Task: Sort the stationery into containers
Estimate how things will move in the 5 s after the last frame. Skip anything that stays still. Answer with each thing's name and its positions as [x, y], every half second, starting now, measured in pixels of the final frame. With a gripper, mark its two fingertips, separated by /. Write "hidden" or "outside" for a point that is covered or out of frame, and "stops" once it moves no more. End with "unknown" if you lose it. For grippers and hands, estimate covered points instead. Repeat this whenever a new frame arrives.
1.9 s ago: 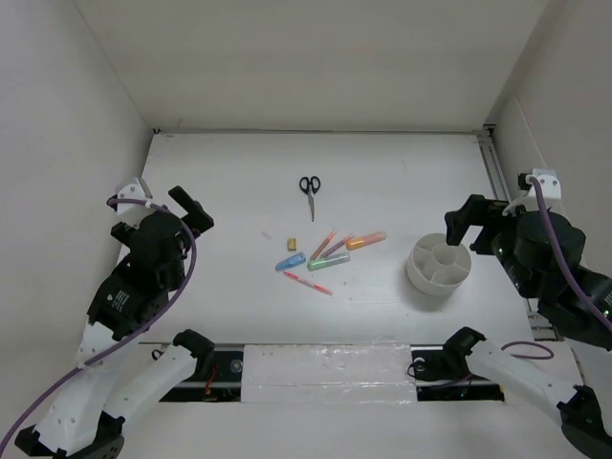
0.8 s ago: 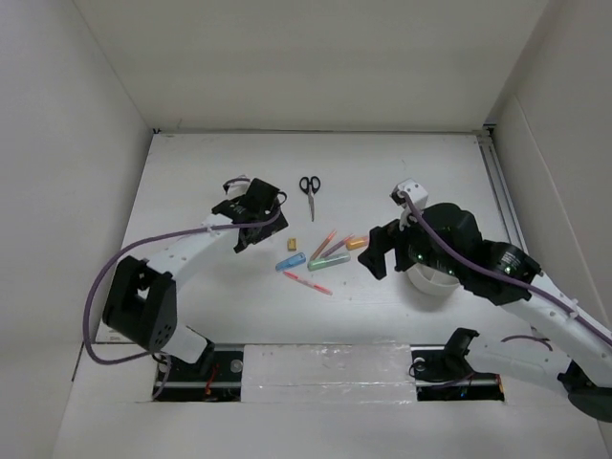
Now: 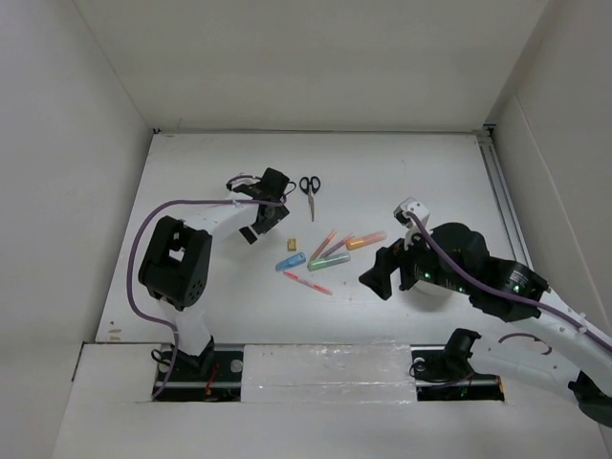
robot's left gripper: [256, 235]/[276, 220] [259, 240]/[272, 230] [261, 238]/[269, 232] [262, 238]/[268, 234] [266, 235]/[267, 235] [263, 214]/[264, 213] [212, 201]/[214, 200] [206, 218]/[207, 217] [206, 218]/[208, 218] [204, 211]/[205, 211] [211, 204]/[212, 204]
robot's right gripper: [360, 276]/[384, 256] [364, 279]/[387, 259] [365, 279]/[387, 259] [366, 280]/[389, 259] [364, 281]/[385, 258] [332, 291]/[353, 274] [311, 302]/[327, 281] [295, 293]/[310, 271] [299, 295]/[309, 279] [305, 287]/[305, 287] [310, 287]/[310, 287]

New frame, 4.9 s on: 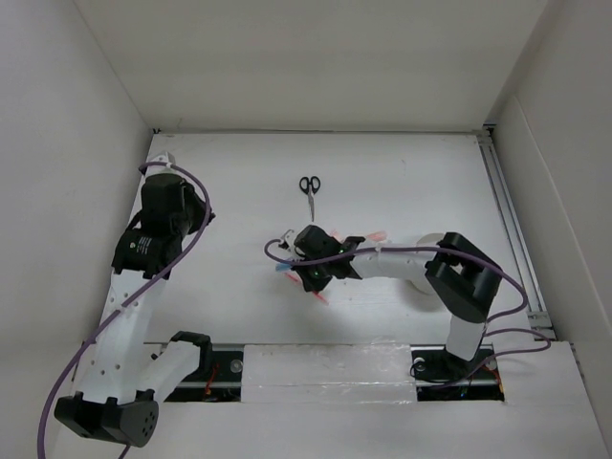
clear pen cap: hidden [249, 193] [263, 196] [268, 207] [269, 208] [270, 211] [270, 214] [270, 216] stops
long thin orange highlighter pen: [306, 288] [300, 273] [292, 273] [284, 267] [280, 267] [280, 263] stops
robot's left gripper: [207, 207]/[208, 206] [245, 190]/[246, 190] [260, 191]/[261, 191] [264, 200]/[265, 200] [266, 201]/[267, 201] [268, 206]/[268, 206] [268, 208]/[268, 208] [268, 208]/[269, 209] [269, 211]/[269, 211] stops
robot's right gripper: [307, 288]/[307, 288] [300, 272]/[300, 272] [291, 273]/[291, 273] [283, 268]/[283, 268] [280, 267]/[280, 267] [280, 263]/[280, 263] stops

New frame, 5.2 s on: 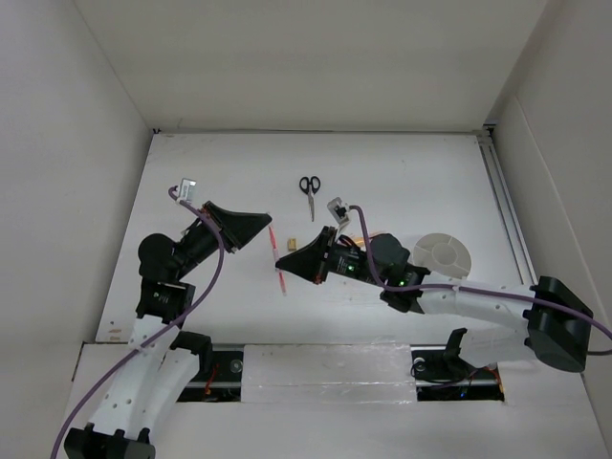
long thin orange highlighter pen: [277, 260] [277, 261] [278, 258] [278, 258] [277, 259] [279, 257] [280, 253] [277, 253] [274, 251] [272, 249] [272, 246]
robot's right gripper: [278, 260]/[278, 260] [277, 260]/[277, 260] [278, 257]/[278, 257] [278, 257]/[278, 257] [276, 258]/[276, 258] [277, 257]/[277, 257] [282, 251]/[282, 251] [276, 250]/[276, 250] [276, 249]/[276, 249] [272, 247]/[272, 247] [274, 245]/[274, 245]

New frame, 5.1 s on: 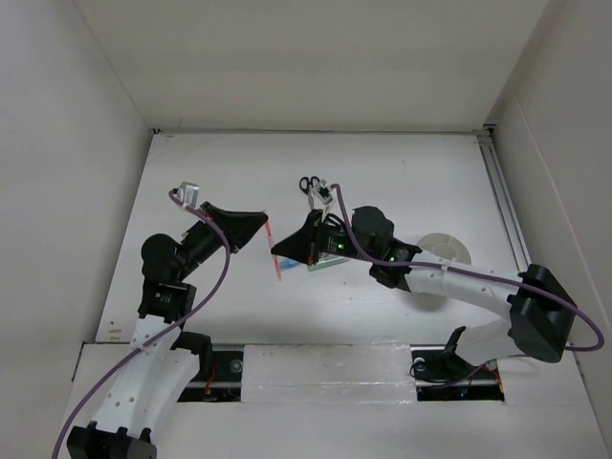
clear pen cap: [266, 219] [265, 208] [297, 192] [399, 181] [478, 198] [483, 213] [479, 220] [475, 222] [469, 221] hidden hidden
long thin orange highlighter pen: [273, 246] [270, 236] [298, 218] [386, 203] [458, 216] [464, 231] [461, 237] [457, 239] [453, 239] hidden [443, 251]
robot's left gripper: [266, 215]/[266, 215] [265, 216]/[269, 219] [229, 177]/[248, 176] [223, 224]/[253, 212] [228, 224]/[258, 217] stops
robot's right gripper: [274, 244]/[274, 244] [271, 237]/[271, 237] [276, 223]/[276, 223] [404, 196]/[404, 196] [461, 220]/[461, 220] [462, 234]/[462, 234] [461, 242]/[461, 242] [457, 244]/[457, 244] [451, 242]/[452, 243] [446, 237]/[459, 247] [426, 215]/[458, 233]

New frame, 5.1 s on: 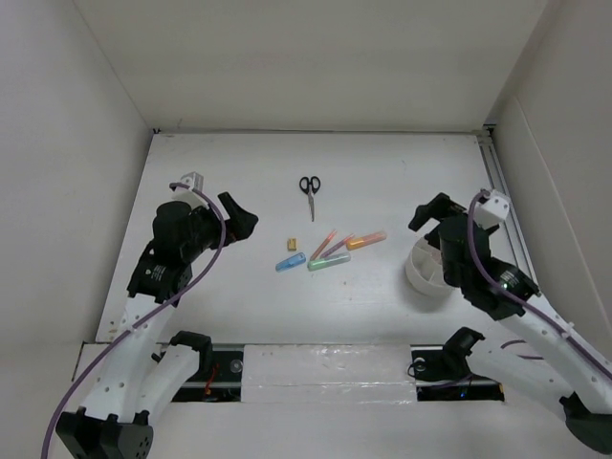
short brown-orange highlighter: [323, 245] [323, 245] [323, 245] [323, 245] [323, 245] [323, 245] [322, 235] [323, 219] [383, 202] [447, 231] hidden
robot's left gripper: [225, 225]/[255, 216] [214, 227]/[244, 215] [213, 227]/[244, 214] [212, 226]/[243, 214] [212, 226]/[242, 214] [211, 225]/[242, 214] [211, 226]/[241, 214] [209, 228]/[240, 215] [214, 228]/[244, 217] [219, 228]/[249, 218] [220, 228]/[250, 219]
robot's right gripper: [419, 207]/[451, 224] [342, 207]/[376, 212] [316, 214]/[338, 221] [313, 222]/[330, 230] [319, 228]/[335, 237] [322, 232]/[334, 238] [329, 235]/[331, 236] [324, 212]/[326, 213] [394, 191]/[396, 191] [454, 224]/[456, 225] [475, 231]/[477, 233]

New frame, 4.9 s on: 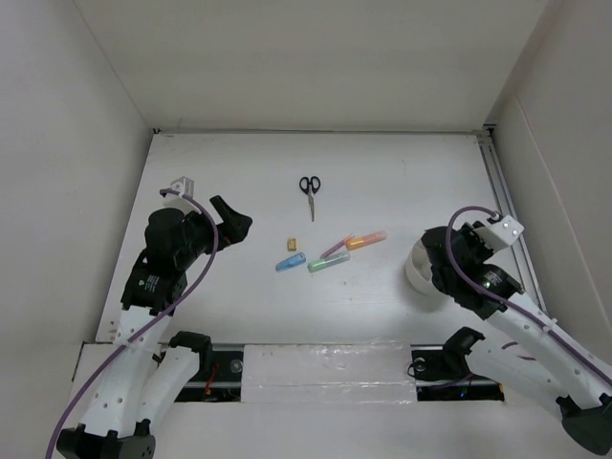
robot's right gripper: [472, 232]/[474, 233] [477, 224]/[479, 226] [468, 231]/[470, 233] [466, 242]/[467, 243] [460, 241]/[465, 246] [450, 235]/[462, 246] [428, 209]/[457, 235] [339, 191]/[367, 212] [321, 208]/[342, 228] [326, 228]/[345, 246] [330, 229]/[346, 245]

